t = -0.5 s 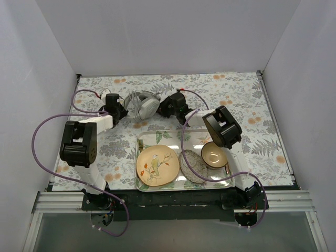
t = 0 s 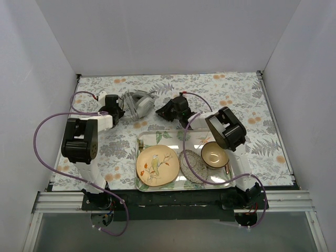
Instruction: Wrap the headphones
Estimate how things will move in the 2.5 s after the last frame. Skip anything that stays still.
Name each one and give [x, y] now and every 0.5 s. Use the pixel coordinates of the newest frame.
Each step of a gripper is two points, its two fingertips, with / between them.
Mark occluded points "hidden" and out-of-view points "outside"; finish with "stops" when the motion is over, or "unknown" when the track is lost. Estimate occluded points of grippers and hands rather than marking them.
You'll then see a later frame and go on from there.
robot's left gripper: [118, 113]/[119, 112] [117, 111]/[121, 107] [107, 106]/[121, 97] [106, 101]/[125, 102] [107, 128]/[125, 132] [108, 132]/[125, 136]
robot's right gripper: [157, 111]/[159, 113] [166, 104]/[168, 106] [178, 97]/[182, 98] [208, 106]/[225, 104] [217, 118]/[236, 117] [219, 117]/[237, 119]

